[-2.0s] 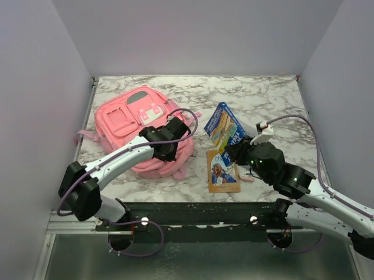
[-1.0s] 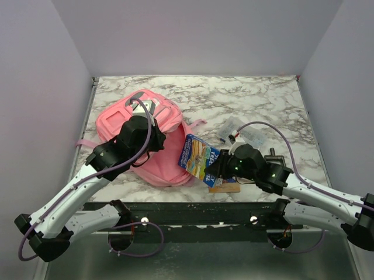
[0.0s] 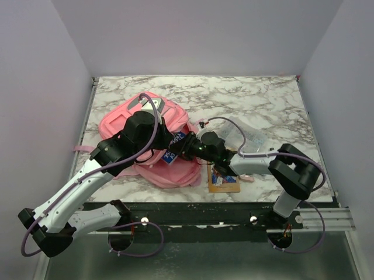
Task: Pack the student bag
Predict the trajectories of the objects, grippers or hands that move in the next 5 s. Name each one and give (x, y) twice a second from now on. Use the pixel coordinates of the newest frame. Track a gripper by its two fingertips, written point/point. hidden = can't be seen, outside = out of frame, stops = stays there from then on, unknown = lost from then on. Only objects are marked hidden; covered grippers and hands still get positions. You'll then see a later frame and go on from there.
robot's left gripper: (173, 136)/(173, 136) (170, 134)/(170, 134) (172, 137)/(172, 137) (173, 142)/(173, 142) (172, 153)/(174, 153) (183, 155)/(197, 158) (208, 174)/(217, 177) (208, 178)/(213, 179) stops
robot's right gripper: (166, 149)/(168, 151) (157, 142)/(165, 149) (157, 146)/(158, 147) (171, 152)/(178, 154) (209, 167)/(223, 169) (231, 183)/(247, 189) (229, 183)/(244, 190) (225, 182)/(237, 189) (225, 178)/(232, 185) (225, 177)/(235, 183) (223, 174)/(235, 179)

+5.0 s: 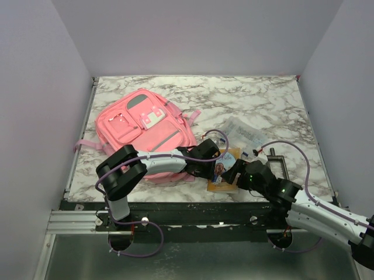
orange Othello book: (224, 170) (222, 168) (213, 160) (201, 149) (188, 139) (168, 130) (159, 123) (169, 120) (179, 121) (231, 118) (238, 126)
robot's left gripper: (209, 178)/(213, 179) (209, 178)/(214, 179) (207, 173)/(215, 176) (179, 137)/(195, 139) (178, 144)/(183, 146) (169, 140)/(169, 140) (156, 120)/(156, 120) (166, 117)/(166, 117) (170, 133)/(175, 132) (157, 151)/(173, 146) (174, 161)/(187, 163)
robot's right gripper: (223, 174)/(235, 179) (222, 171)/(231, 174) (226, 174)/(226, 174) (225, 150)/(225, 150) (202, 152)/(202, 152) (197, 151)/(199, 147) (190, 152)/(185, 150) (187, 142)/(183, 142) (190, 137)/(190, 137) (230, 132)/(230, 132) (238, 140)/(238, 140)

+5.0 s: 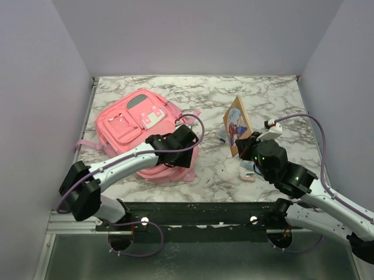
orange Othello book: (238, 126) (233, 132) (217, 143) (181, 160) (165, 149) hidden hidden hidden hidden hidden hidden
robot's left gripper: (174, 161)/(187, 163) (175, 165)/(176, 165) (172, 148)/(172, 148) (164, 133)/(164, 133) (170, 138)/(170, 138) (170, 137)/(170, 137) (171, 137)/(171, 137) (171, 136)/(171, 136) (172, 139)/(172, 139) (170, 135)/(170, 135) (174, 136)/(174, 136)
robot's right gripper: (238, 140)/(238, 140) (236, 145)/(236, 145) (222, 155)/(222, 155) (192, 169)/(192, 169) (167, 153)/(167, 153) (151, 135)/(151, 136) (155, 139)/(163, 145) (150, 141)/(154, 143) (155, 146)/(157, 146) (163, 152)/(171, 153) (189, 160)/(204, 158)

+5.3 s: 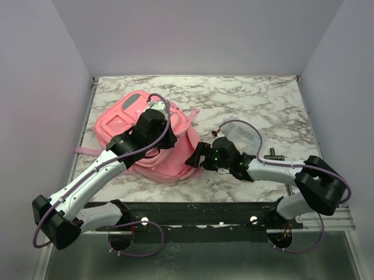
pink backpack: (147, 136) (149, 132) (151, 126) (155, 117) (158, 114) (160, 113) (161, 120) (158, 126) (157, 128) (158, 130) (158, 132)
robot's left gripper: (176, 138)/(176, 138) (176, 141)/(191, 141) (151, 146)/(170, 145) (149, 165)/(166, 160) (153, 156)/(162, 155) (160, 149)/(160, 149) (183, 156)/(183, 156) (193, 166)/(193, 166) (192, 174)/(192, 174) (184, 177)/(192, 175) (168, 172)/(180, 169)
robot's right gripper: (186, 162)/(199, 165) (185, 160)/(185, 160) (198, 135)/(198, 135) (204, 111)/(204, 111) (206, 110)/(206, 110) (207, 108)/(207, 108) (207, 120)/(207, 120) (197, 138)/(198, 138) (200, 167)/(209, 170) (190, 175)/(198, 177) (181, 175)/(189, 178)

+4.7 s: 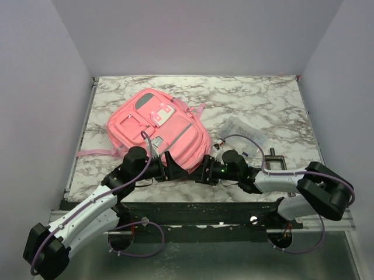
robot's left gripper: (179, 174)/(188, 173) (165, 171)/(176, 166) (164, 172)/(172, 166) (165, 172)/(172, 166) (165, 175)/(172, 168) (166, 175)/(173, 168) (161, 164)/(161, 164) (149, 164)/(149, 164) (131, 158)/(145, 148) (162, 163)/(177, 167) (178, 165)/(183, 168)
robot's right gripper: (188, 177)/(195, 180) (181, 172)/(188, 173) (180, 173)/(189, 171) (184, 173)/(194, 171) (181, 173)/(188, 171) (186, 169)/(186, 169) (190, 170)/(190, 170) (199, 161)/(199, 161) (193, 168)/(193, 168) stops

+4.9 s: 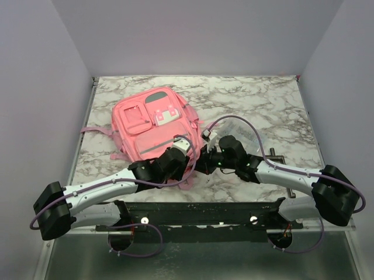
robot's left gripper: (175, 165)/(183, 169) (180, 165)/(180, 165) (163, 161)/(163, 161) (147, 159)/(147, 159) (172, 173)/(172, 173) (182, 175)/(182, 175) stops
robot's right gripper: (191, 167)/(191, 167) (197, 159)/(197, 159) (202, 144)/(202, 144) (198, 132)/(198, 132) (205, 137)/(213, 134) (193, 136)/(202, 136) (189, 137)/(193, 141) (186, 140)/(187, 143) (188, 138)/(188, 140) stops

